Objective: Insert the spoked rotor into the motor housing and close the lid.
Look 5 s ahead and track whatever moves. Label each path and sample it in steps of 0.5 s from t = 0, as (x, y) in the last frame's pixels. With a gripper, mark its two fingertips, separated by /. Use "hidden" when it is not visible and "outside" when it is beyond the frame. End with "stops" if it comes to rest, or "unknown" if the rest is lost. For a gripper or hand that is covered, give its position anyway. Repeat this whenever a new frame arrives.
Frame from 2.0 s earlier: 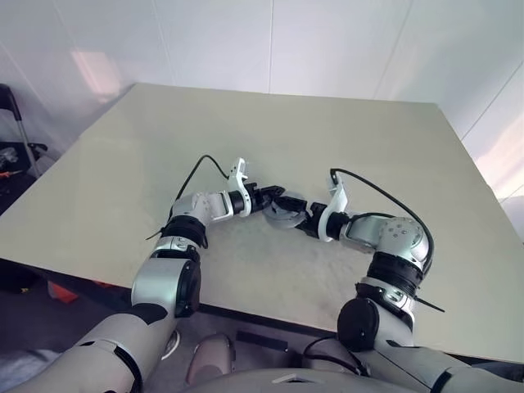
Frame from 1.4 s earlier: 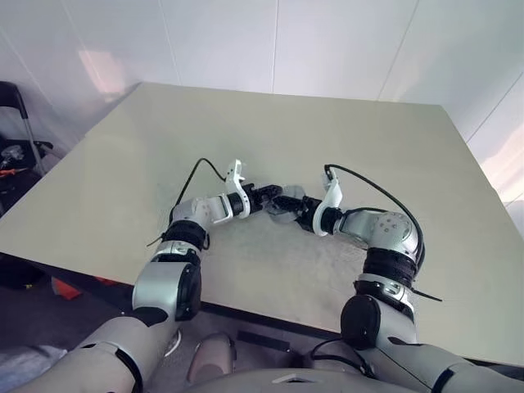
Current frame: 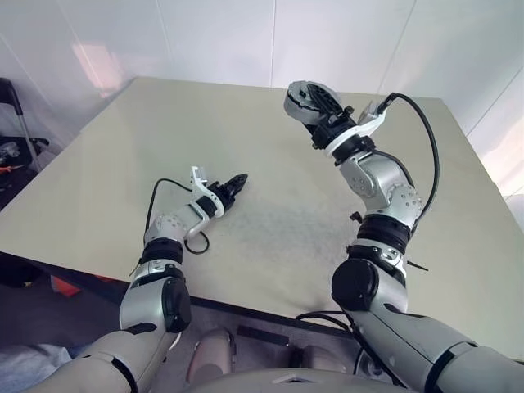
gray motor housing: (309, 104) (311, 105) (302, 137) (285, 161) (278, 163) (276, 170) (277, 191) (279, 199) (284, 201) stops
round gray lid: (314, 98) (315, 99) (303, 130) (286, 155) (278, 156) (276, 163) (277, 185) (279, 193) (284, 195) stops
left gripper: (247, 174)/(246, 178) (249, 175)/(247, 178) (237, 160)/(237, 164) (239, 163)/(238, 166) (251, 165)/(250, 168) (247, 167)/(246, 171) (227, 169)/(226, 172) (223, 171)/(223, 173) (225, 172)/(224, 175) (228, 174)/(227, 177) (230, 175)/(228, 178)
right gripper: (308, 84)/(298, 106) (309, 85)/(300, 106) (294, 122)/(291, 143) (275, 149)/(273, 168) (268, 150)/(266, 169) (265, 159)/(264, 176) (265, 181)/(264, 197) (265, 184)/(268, 203) (280, 182)/(283, 203) (279, 184)/(296, 186) (269, 195)/(291, 183)

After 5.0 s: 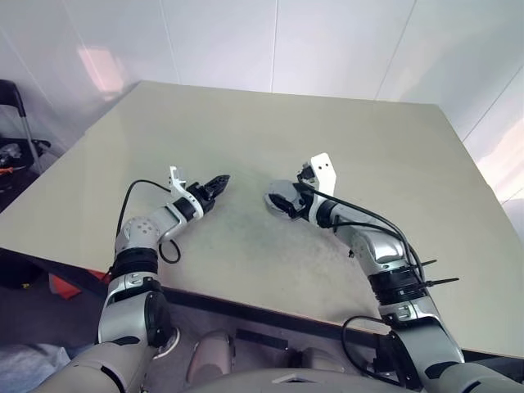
gray motor housing: (285, 201) (283, 201) (281, 201) (276, 200) stops
round gray lid: (285, 195) (283, 195) (281, 194) (276, 193) stops

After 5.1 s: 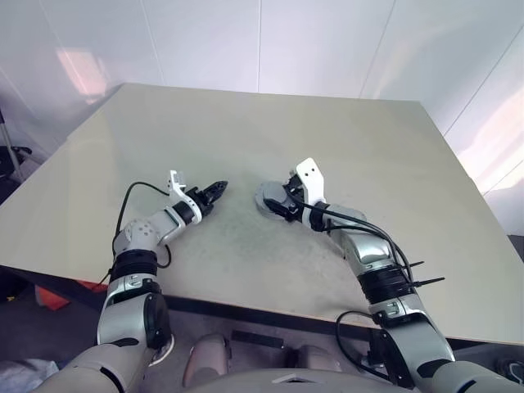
left gripper: (228, 181)/(227, 184) (228, 181)/(228, 184) (229, 182)/(229, 185) (231, 183)/(230, 186) (231, 184)/(230, 188) (233, 185)/(231, 188) (233, 186)/(232, 189) (234, 187)/(233, 190) (236, 187)/(234, 191) (239, 186)/(238, 189) (262, 187)/(261, 190)

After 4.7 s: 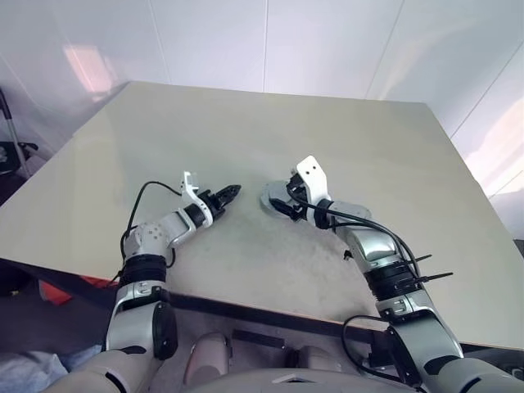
gray motor housing: (279, 201) (279, 201) (281, 203) (284, 204) (287, 204) (280, 202) (276, 199) (274, 195) (273, 192) stops
round gray lid: (279, 195) (279, 196) (281, 197) (284, 198) (287, 198) (280, 196) (276, 193) (274, 189) (273, 186) stops
left gripper: (241, 185)/(240, 188) (277, 188)/(274, 192) (278, 188)/(276, 192) (281, 188)/(279, 192) (285, 188)/(282, 192) (281, 188)/(279, 192) (280, 184)/(277, 189) (280, 178)/(277, 185) (279, 174)/(276, 182) stops
right gripper: (269, 199)/(288, 184) (269, 200)/(288, 185) (271, 201)/(289, 186) (293, 196)/(311, 197) (311, 193)/(327, 211) (288, 191)/(302, 214) (279, 187)/(291, 209) (279, 182)/(290, 200) (278, 177)/(289, 195) stops

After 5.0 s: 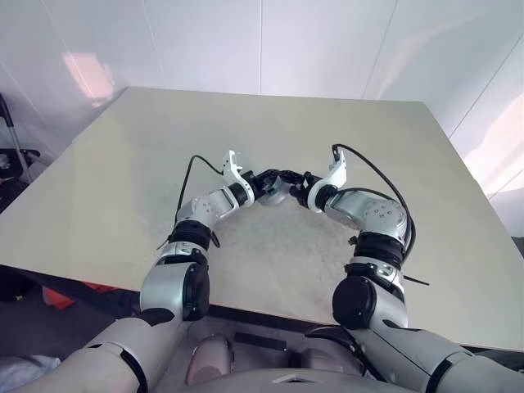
left gripper: (279, 171)/(276, 179) (280, 172)/(276, 180) (280, 173)/(276, 180) (278, 173)/(275, 180) (276, 172)/(274, 179) (263, 179)/(262, 184) (258, 180)/(257, 184) (257, 171)/(256, 175) (266, 174)/(263, 178) (272, 180)/(269, 186) (269, 179)/(266, 185)
right gripper: (278, 173)/(288, 191) (279, 174)/(289, 192) (279, 174)/(289, 192) (277, 175)/(287, 193) (276, 174)/(285, 192) (287, 170)/(295, 192) (289, 174)/(297, 196) (291, 176)/(300, 196) (293, 179)/(302, 199) (285, 183)/(295, 203) (280, 182)/(289, 200)

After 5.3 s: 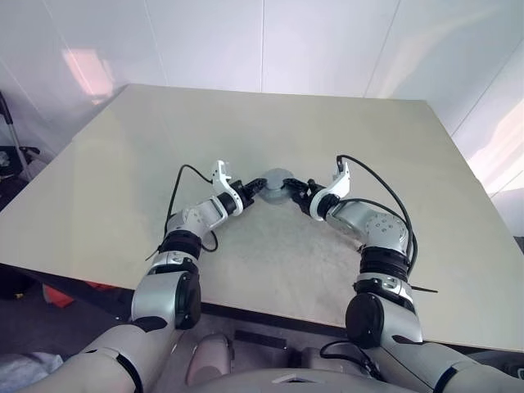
gray motor housing: (277, 188) (276, 185) (275, 182) (274, 181) (278, 178) (277, 158) (265, 148) (252, 156) (251, 162) (231, 168) (173, 171)
round gray lid: (277, 182) (275, 178) (274, 175) (274, 175) (278, 172) (277, 152) (265, 141) (252, 150) (251, 156) (232, 164) (174, 167)
left gripper: (267, 179)/(264, 184) (262, 179)/(261, 183) (259, 179)/(258, 183) (257, 179)/(256, 182) (255, 179)/(253, 182) (244, 165)/(245, 178) (237, 148)/(241, 170) (248, 140)/(253, 161) (246, 148)/(249, 164) (227, 156)/(228, 168) (167, 159)/(169, 170)
right gripper: (282, 180)/(289, 194) (285, 175)/(290, 187) (288, 171)/(291, 182) (288, 172)/(291, 181) (293, 170)/(295, 179) (294, 151)/(295, 163) (283, 141)/(284, 155) (269, 147)/(272, 161) (277, 144)/(281, 160) (290, 135)/(295, 155) (289, 142)/(295, 160)

